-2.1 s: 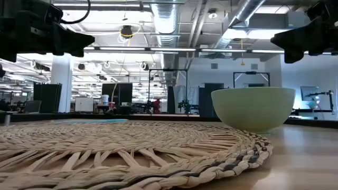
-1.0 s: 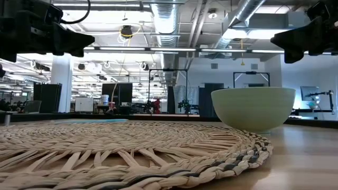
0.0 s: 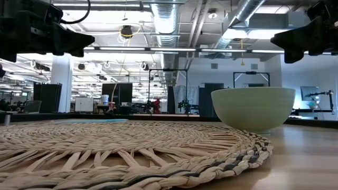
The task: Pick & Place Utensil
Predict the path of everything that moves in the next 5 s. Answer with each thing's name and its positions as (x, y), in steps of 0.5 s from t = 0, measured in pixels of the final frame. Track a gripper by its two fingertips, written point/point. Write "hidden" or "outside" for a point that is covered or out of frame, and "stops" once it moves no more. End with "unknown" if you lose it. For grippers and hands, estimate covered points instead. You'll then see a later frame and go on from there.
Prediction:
pale green bowl: (253, 109) (253, 109) (253, 109) (253, 109) (253, 109) (253, 109) (253, 109) (253, 109) (220, 91) (140, 45) (107, 41)
robot's left gripper: (95, 39)/(94, 38) (95, 39)/(94, 38) (95, 39)/(94, 38) (95, 34)/(94, 32) (103, 23)/(100, 20) (124, 14)/(118, 6) (131, 34)/(126, 26) stops
robot's right gripper: (274, 38)/(271, 40) (274, 38)/(271, 40) (274, 38)/(271, 40) (274, 29)/(271, 32) (278, 2)/(274, 7) outside (232, 48)/(230, 59) (228, 89)/(229, 93) (228, 94)/(228, 94) outside outside

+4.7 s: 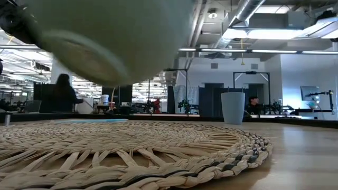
pale green bowl: (108, 27) (105, 50) (103, 72) (100, 82) stops
robot's left gripper: (132, 32)/(127, 25) (132, 33)/(127, 26) (131, 34)/(127, 26) (131, 35)/(127, 28) (135, 26)/(131, 19) (141, 8)/(137, 1) (144, 34)/(143, 30) (143, 36)/(142, 32) stops
robot's right gripper: outside outside (90, 39)/(91, 40) (87, 39)/(93, 49) outside/(114, 4) outside (222, 46)/(221, 52) (211, 80)/(213, 84) (213, 52)/(215, 59) (330, 59)/(337, 70) outside

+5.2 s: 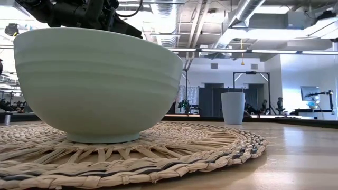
pale green bowl: (98, 83) (98, 83) (98, 83) (98, 83) (98, 83) (98, 83) (103, 81) (110, 79) (113, 79) (112, 80) (106, 73)
iridescent metal spoon: hidden (332, 114) (238, 27) (151, 13) (144, 37) (143, 44) (146, 42) (150, 38) (152, 37) (152, 38) (173, 42)
round woven placemat: (108, 150) (108, 150) (108, 150) (108, 150) (108, 150) (108, 150) (113, 151) (119, 152) (122, 153) (122, 153) (126, 155)
robot's left gripper: (143, 38)/(142, 34) (143, 38)/(142, 34) (143, 38)/(142, 34) (143, 38)/(142, 34) (134, 41)/(129, 35) (76, 44)/(56, 32) (83, 49)/(58, 39) (92, 70)/(70, 61) (97, 36)/(74, 25) (103, 62)/(82, 53) (105, 64)/(83, 55)
robot's right gripper: outside outside (267, 15)/(267, 16) outside (171, 10)/(172, 11) (166, 20)/(168, 22) (161, 27)/(162, 29) (160, 28)/(162, 31) (163, 21)/(167, 27) stops

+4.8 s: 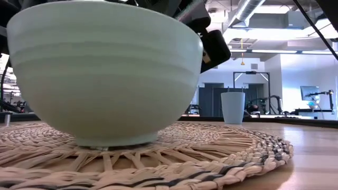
pale green bowl: (105, 72) (109, 75) (108, 78) (108, 78) (108, 78) (108, 78) (108, 78) (108, 78) (110, 78) (115, 78) (116, 78)
iridescent metal spoon: (163, 37) (189, 51) (192, 52) (192, 52) (192, 52) (192, 52) (192, 52) (192, 52) (194, 51) (200, 51) (201, 51)
round woven placemat: (126, 155) (126, 155) (126, 155) (126, 155) (126, 155) (126, 155) (126, 155) (126, 155) (128, 155) (132, 155) (134, 155)
robot's left gripper: (104, 65)/(83, 56) (105, 64)/(83, 55) (119, 42)/(102, 32) (128, 23)/(120, 12) (115, 41)/(110, 32) (20, 89)/(25, 82) outside outside outside outside outside
robot's right gripper: (163, 24)/(165, 28) (154, 27)/(160, 37) (178, 36)/(178, 36) (189, 35)/(189, 35) (173, 40)/(173, 40) (161, 68)/(161, 68) (162, 70)/(162, 70) (155, 53)/(155, 53) (151, 42)/(151, 42) (151, 42)/(151, 42) (149, 36)/(149, 37)

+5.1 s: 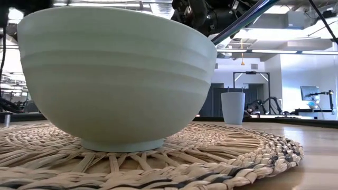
dark metal utensil: hidden hidden hidden (41, 15) (44, 14) (48, 14) (33, 31) (34, 29) (35, 27) stops
robot's left gripper: outside outside outside (59, 12)/(60, 10) (81, 27)/(82, 25) (95, 36)/(96, 34) (95, 40)/(99, 32) (110, 45)/(113, 39) outside outside (132, 29)/(132, 28)
robot's right gripper: (148, 33)/(148, 34) (147, 27)/(147, 27) (161, 20)/(161, 20) outside (151, 2)/(151, 2) (145, 43)/(145, 43) (152, 60)/(152, 60) (155, 65)/(155, 65) (149, 50)/(149, 50) outside (188, 45)/(189, 46)

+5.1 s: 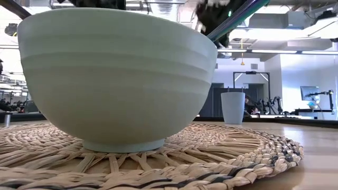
pale green bowl: (117, 79) (117, 79) (117, 79) (117, 79) (117, 79) (117, 79) (103, 74) stops
dark metal utensil: (37, 26) (37, 26) (37, 26) (37, 26) (37, 26) (37, 26) (16, 13) stops
light blue cup: (233, 108) (233, 108) (230, 103) (223, 92) (217, 81) (196, 78) (190, 100) stops
robot's left gripper: (129, 39)/(129, 37) (124, 55)/(125, 52) (117, 67)/(118, 65) (117, 67)/(118, 65) (120, 65)/(121, 63) (120, 65)/(121, 62) (120, 65)/(121, 62) (117, 72)/(118, 69) (106, 92)/(108, 91) (105, 117)/(108, 117) (107, 115)/(107, 115)
robot's right gripper: (192, 56)/(195, 57) (214, 84)/(219, 83) (217, 89)/(222, 89) (221, 103)/(224, 102) (207, 73)/(208, 73) (185, 67)/(185, 67) (180, 87)/(181, 88) (182, 76)/(184, 79) (179, 41)/(180, 44) (178, 35)/(179, 38) (179, 25)/(181, 27)

